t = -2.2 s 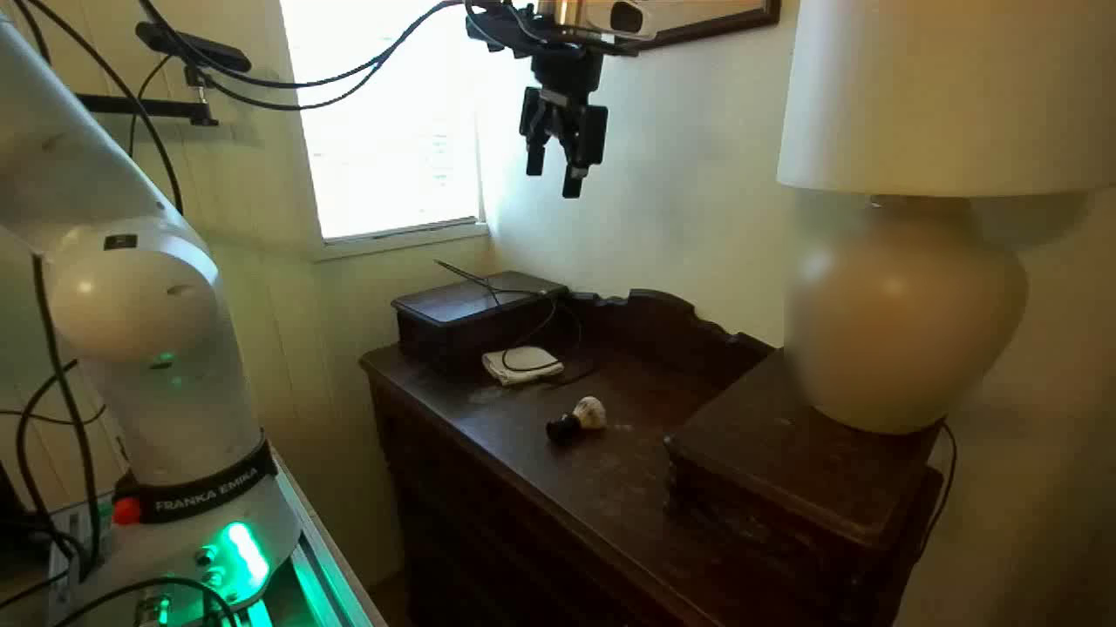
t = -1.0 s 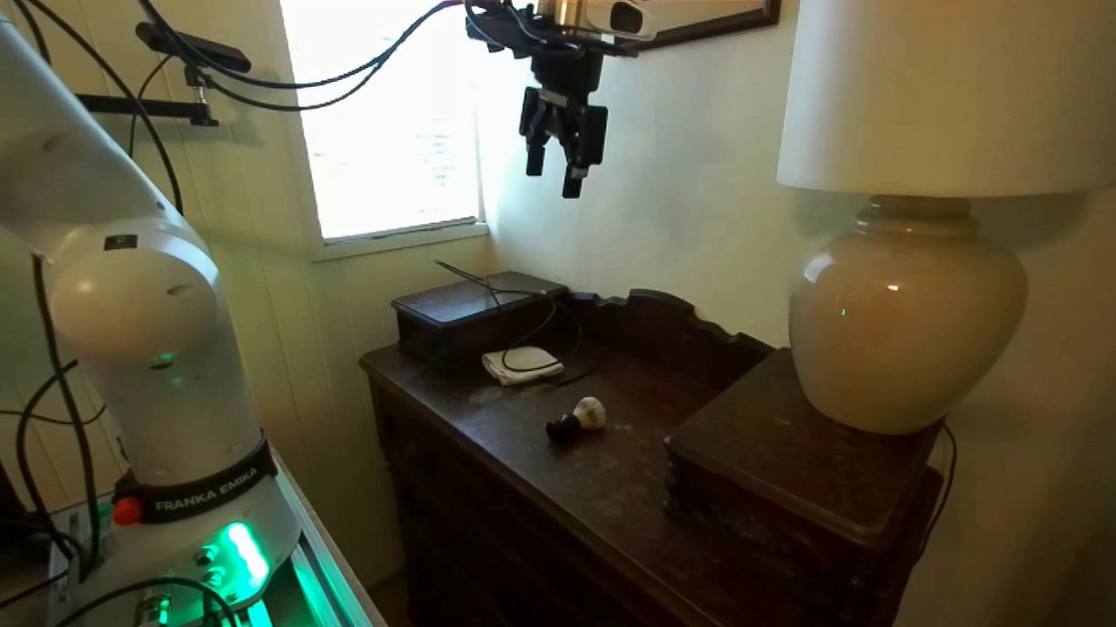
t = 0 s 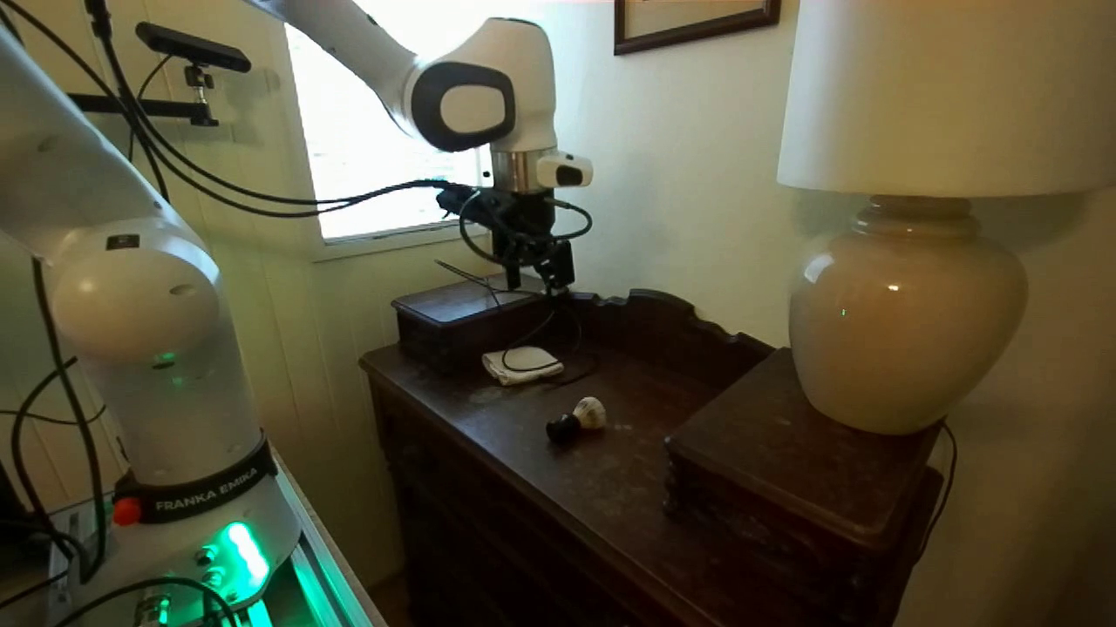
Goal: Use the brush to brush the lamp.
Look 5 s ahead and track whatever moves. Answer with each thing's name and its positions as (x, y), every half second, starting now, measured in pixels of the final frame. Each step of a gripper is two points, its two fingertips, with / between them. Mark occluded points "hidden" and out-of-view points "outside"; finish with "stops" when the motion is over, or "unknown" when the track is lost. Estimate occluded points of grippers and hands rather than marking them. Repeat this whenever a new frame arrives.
shaving brush with black handle: (577, 420) (577, 420) (577, 420) (577, 420) (577, 420) (577, 420) (577, 420) (577, 420) (577, 420) (580, 417) (590, 388)
gripper: (554, 307)/(518, 289) (561, 338)/(525, 320) (563, 336)/(527, 319) (578, 362)/(542, 347) (570, 408)/(534, 392) (566, 425)/(532, 408) (576, 443)/(541, 425) (569, 439)/(538, 421) (576, 436)/(551, 421) (568, 438)/(554, 429) (577, 404)/(563, 396)

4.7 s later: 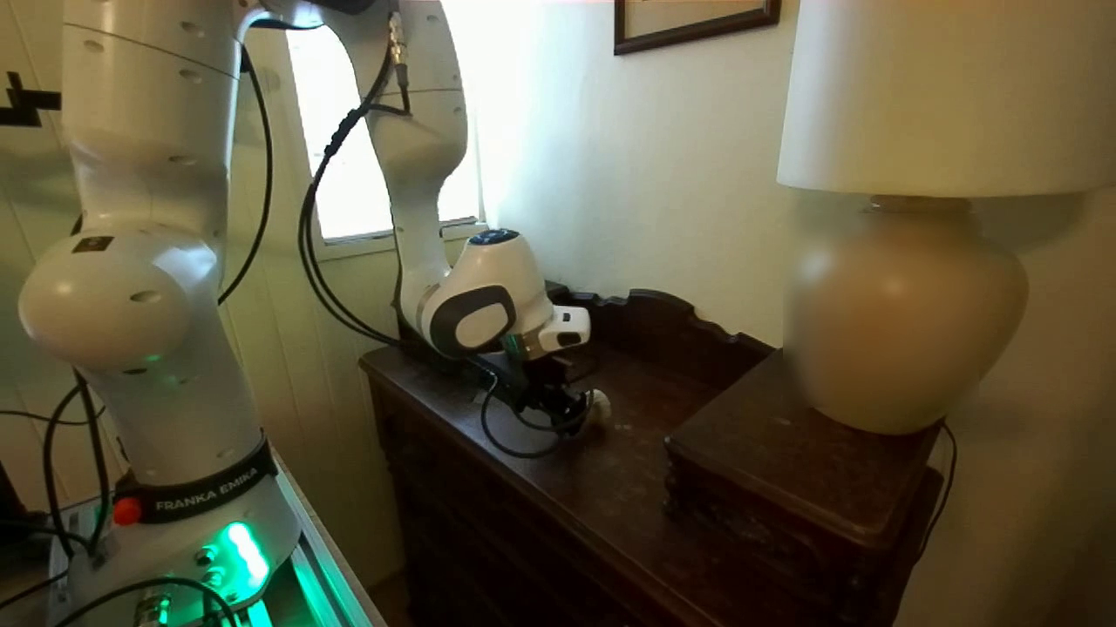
shaving brush with black handle: (582, 415) (597, 373) (663, 300) (677, 298) (733, 307) (788, 314) (797, 337) (807, 359) (806, 329) (781, 304) (757, 326)
gripper: (573, 431)/(558, 423) (582, 393)/(569, 384) (642, 314)/(631, 308) (649, 312)/(638, 305) (711, 329)/(701, 321) (766, 327)/(754, 319) (747, 360)/(736, 352) (775, 379)/(764, 369) (782, 345)/(772, 333) (752, 314)/(740, 303) (730, 333)/(718, 322)

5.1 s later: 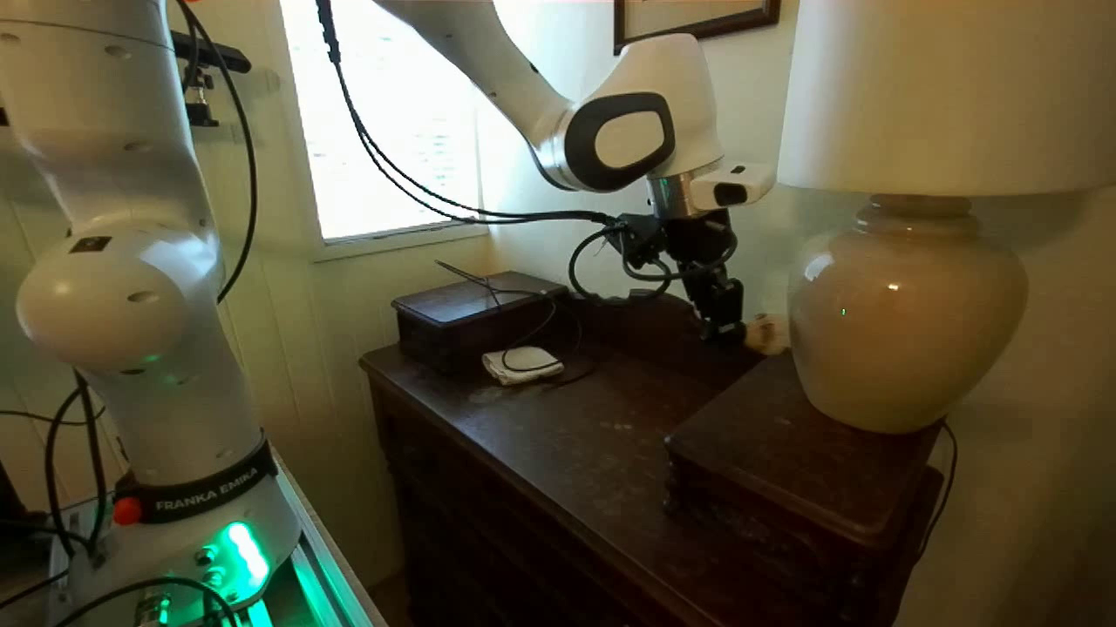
shaving brush with black handle: (752, 334) (767, 361) (794, 376) (815, 374) (803, 334) (790, 299) (767, 310) (767, 361) (801, 381) (823, 354) (843, 320)
gripper: (727, 344)/(715, 334) (745, 369)/(732, 358) (767, 396)/(755, 383) (789, 391)/(776, 377) (783, 356)/(770, 342) (765, 311)/(751, 298) (743, 323)/(730, 311) (741, 371)/(728, 358) (774, 391)/(760, 377) (798, 383)/(784, 367) (815, 338)/(800, 321)

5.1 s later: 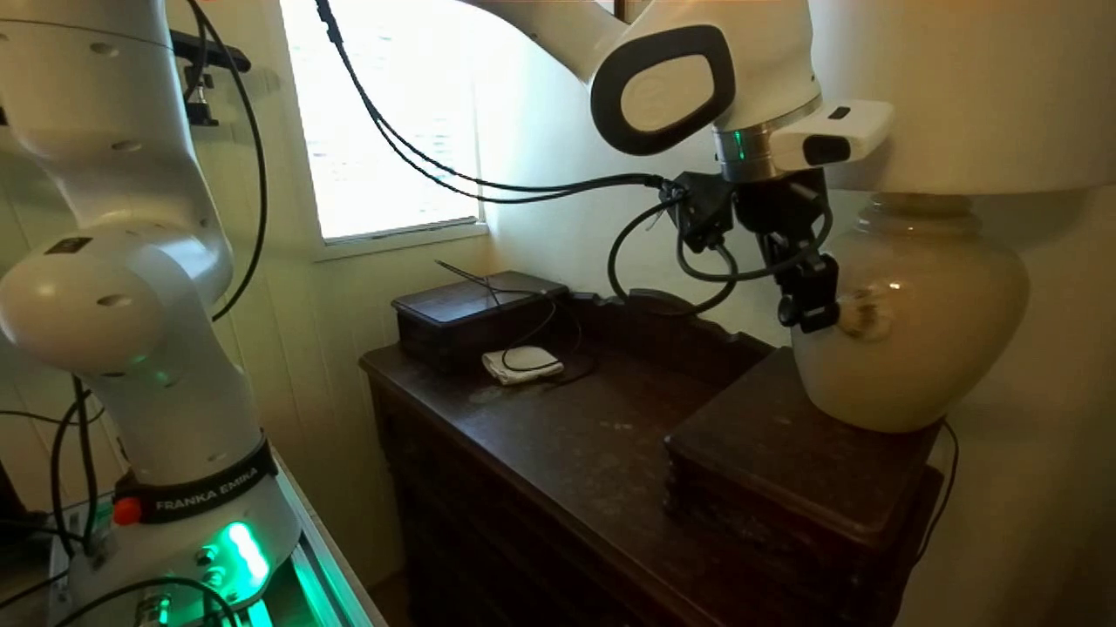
shaving brush with black handle: (846, 315) (805, 305) (778, 354) (785, 375) (823, 349) (830, 317) (799, 303) (777, 342) (729, 346) (658, 319) (612, 321)
gripper: (813, 331)/(799, 315) (778, 317)/(763, 302) (745, 359)/(731, 343) (753, 386)/(739, 368) (806, 365)/(785, 348) (816, 320)/(790, 305) (783, 315)/(758, 301) (774, 367)/(752, 352) (706, 363)/(686, 352) (639, 315)/(621, 311) (605, 331)/(588, 328)

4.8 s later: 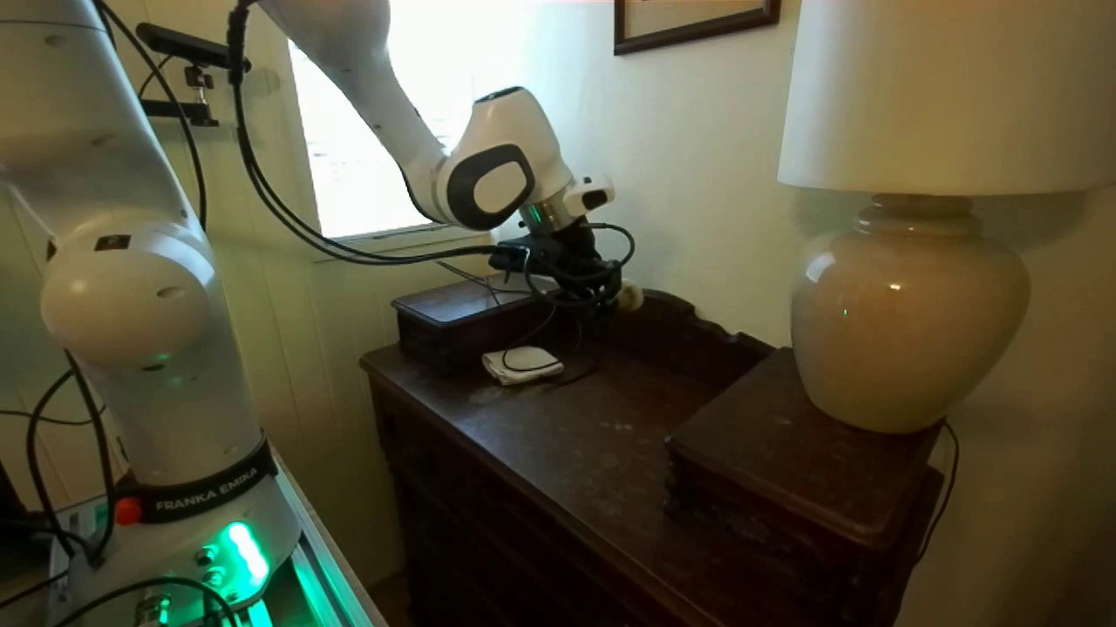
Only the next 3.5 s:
shaving brush with black handle: (616, 303) (607, 347) (612, 371) (615, 387) (606, 406) stops
gripper: (611, 313)/(595, 310) (602, 362)/(586, 357) (608, 383)/(592, 377) (612, 399)/(596, 394) (602, 421)/(586, 415) (617, 410)/(586, 400) (577, 393)/(539, 380) (580, 359)/(541, 344)

